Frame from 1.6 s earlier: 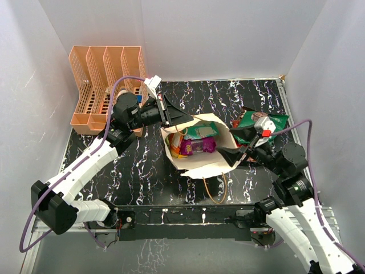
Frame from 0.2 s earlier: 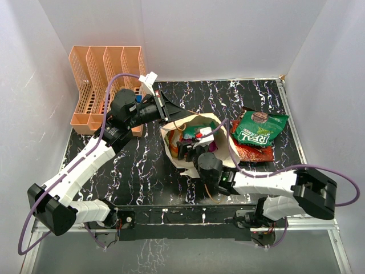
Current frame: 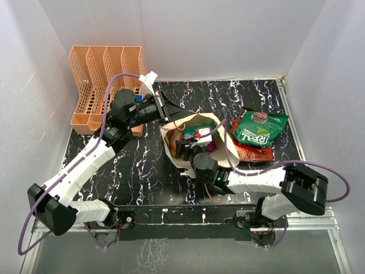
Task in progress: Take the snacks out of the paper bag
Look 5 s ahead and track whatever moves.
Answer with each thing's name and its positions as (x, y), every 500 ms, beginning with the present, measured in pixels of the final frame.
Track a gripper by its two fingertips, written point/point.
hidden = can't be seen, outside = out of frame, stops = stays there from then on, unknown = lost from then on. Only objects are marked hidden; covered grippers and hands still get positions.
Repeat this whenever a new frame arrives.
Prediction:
white paper bag: (199, 146) (187, 146) (175, 146) (166, 147) (166, 148) (167, 148) stops
orange snack packet: (176, 142) hidden hidden hidden (175, 147) (196, 142) (223, 131) (244, 118) (252, 127) (255, 138) (254, 138)
teal snack packet: (199, 131) hidden hidden hidden (170, 129) (166, 132) stops
purple snack packet: (199, 146) (189, 145) (180, 144) (172, 144) hidden (166, 148) stops
robot's left gripper: (190, 112)/(191, 112) (189, 113)/(190, 113) (175, 106)/(175, 106) (174, 118)/(175, 118) (169, 115)/(169, 115) (162, 114)/(163, 114) (162, 114)/(163, 113) (163, 114)/(164, 114) (166, 115)/(166, 115) (168, 116)/(169, 116) (167, 118)/(168, 117)
robot's right gripper: (177, 140)/(191, 138) (175, 130)/(178, 130) (153, 129)/(154, 129) (156, 137)/(157, 136) (170, 138)/(171, 138) (199, 134)/(201, 134) (242, 120)/(243, 120) (249, 106)/(250, 107) (264, 117)/(265, 118) (270, 141)/(271, 143) (269, 125)/(280, 141)

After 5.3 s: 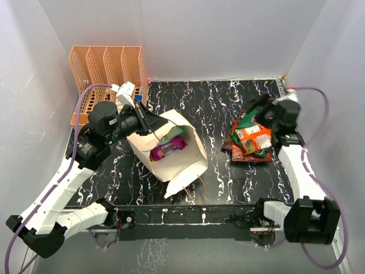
white paper bag: (169, 150) (169, 150) (169, 152) (169, 154) (168, 154) (167, 155) (167, 155) (167, 155) (171, 157) stops
teal snack packet: (168, 134) (168, 135) (168, 139) (168, 141) (168, 142) (170, 143) (173, 142) (173, 142) (178, 142) stops
purple snack packet: (168, 148) (168, 148) (168, 150) (168, 151) (168, 152) (168, 152) (169, 152) (171, 152) (177, 154) stops
small yellow candy packet: (154, 157) (153, 157) (150, 158) (149, 159) (148, 159) (147, 160) hidden hidden (161, 164) stops
robot's left gripper: (166, 120)/(167, 119) (165, 122)/(165, 122) (164, 138)/(165, 139) (164, 139)/(165, 139) (163, 139)/(164, 139) (163, 139)/(164, 139) (165, 136)/(166, 136) (165, 134)/(165, 134) (163, 132)/(163, 132) stops
robot's right gripper: (241, 104)/(255, 113) (200, 144)/(217, 140) (197, 167)/(203, 143) (167, 196)/(165, 173) (166, 171)/(167, 160) (152, 157)/(160, 146) (146, 146)/(160, 134) (149, 144)/(160, 137) (159, 144)/(161, 142) (159, 154)/(165, 148) (157, 149)/(159, 147)

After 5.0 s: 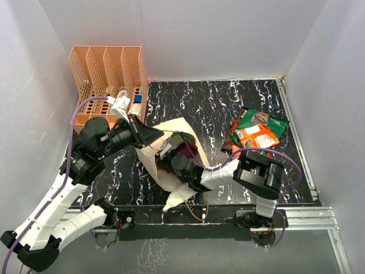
teal snack packet: (179, 142) (175, 146) (172, 152) (173, 164) (176, 156) (187, 127) (210, 95) hidden (265, 133) (263, 133) (260, 135)
purple snack packet: (180, 155) (178, 159) (177, 161) (177, 154) (177, 154) (176, 156) (177, 157) (178, 162) stops
robot's left gripper: (163, 131)/(163, 132) (162, 132)/(162, 132) (161, 132)/(162, 132) (161, 132)/(162, 132) (161, 132)/(162, 132) (161, 132)/(161, 132) (163, 137)/(163, 137) (165, 144)/(166, 144) stops
robot's right gripper: (157, 149)/(159, 147) (162, 155)/(164, 153) (170, 160)/(171, 159) (179, 166)/(180, 165) (186, 152)/(186, 150) (201, 115)/(202, 113) (224, 86)/(226, 86) (262, 89)/(263, 88) (239, 127)/(240, 127) (234, 118)/(249, 116) (218, 127)/(233, 117)

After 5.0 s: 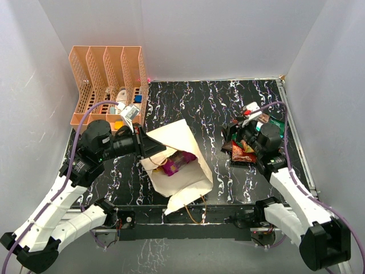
purple snack packet: (179, 162) (179, 163) (179, 163) (179, 164) (178, 163) (177, 163) hidden (172, 168) (175, 169) (180, 138) (184, 108)
small yellow candy packet: (159, 168) (159, 168) (160, 168) (160, 168) hidden hidden hidden hidden hidden hidden (155, 162)
robot's left gripper: (165, 146)/(166, 146) (165, 146)/(165, 147) (166, 147)/(166, 147) (165, 148)/(165, 148) (164, 148)/(164, 149) (164, 149)/(164, 149) (164, 148)/(164, 148) (161, 145)/(162, 145) (158, 147)/(158, 147) (154, 150)/(155, 150) (156, 149)/(157, 149)
robot's right gripper: (220, 125)/(236, 117) (204, 161)/(207, 136) (167, 209)/(160, 186) (176, 185)/(172, 165) (175, 170)/(173, 152) (172, 167)/(170, 153) (170, 157)/(170, 155) (174, 168)/(174, 167) (182, 167)/(182, 166) (190, 146)/(190, 144) (193, 104)/(194, 102)

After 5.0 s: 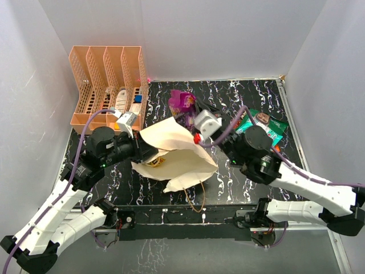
white paper bag: (174, 156) (173, 161) (173, 164) (172, 165) (172, 165) (171, 165) (171, 164) (171, 163) (171, 163) (171, 163) (168, 161)
purple snack packet: (184, 108) hidden (214, 126) stops
robot's right gripper: (195, 98)/(196, 97) (227, 96)/(227, 95) (209, 118)/(210, 117) (207, 125)/(217, 114) (200, 171)/(202, 151) (169, 208)/(165, 190) (157, 185)/(157, 176) (153, 175)/(154, 167) (155, 175)/(156, 166) (155, 175)/(154, 164) (150, 165)/(150, 160)

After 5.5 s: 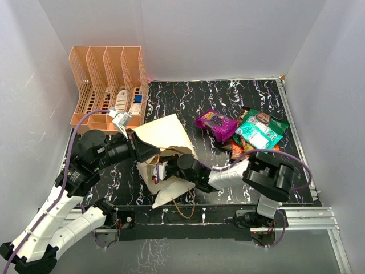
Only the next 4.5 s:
white paper bag: (165, 158) (166, 159) (164, 159) (161, 160) (160, 160) (161, 158) (159, 151) (160, 148) (166, 157) (168, 160)
robot's left gripper: (160, 149)/(160, 149) (161, 148)/(162, 149) (163, 146)/(163, 146) (162, 147)/(162, 147) (165, 144)/(166, 144) (168, 141)/(169, 142) (169, 142)/(169, 142) (161, 146)/(161, 147) (156, 145)/(156, 145) (160, 144)/(160, 144)
robot's right gripper: (157, 159)/(157, 158) (169, 166)/(170, 161) (157, 173)/(158, 165) (157, 164)/(158, 157) (148, 165)/(147, 155) (147, 163)/(147, 152) (141, 156)/(142, 148) (145, 150)/(145, 149) (158, 160)/(158, 159) (166, 175)/(166, 173)

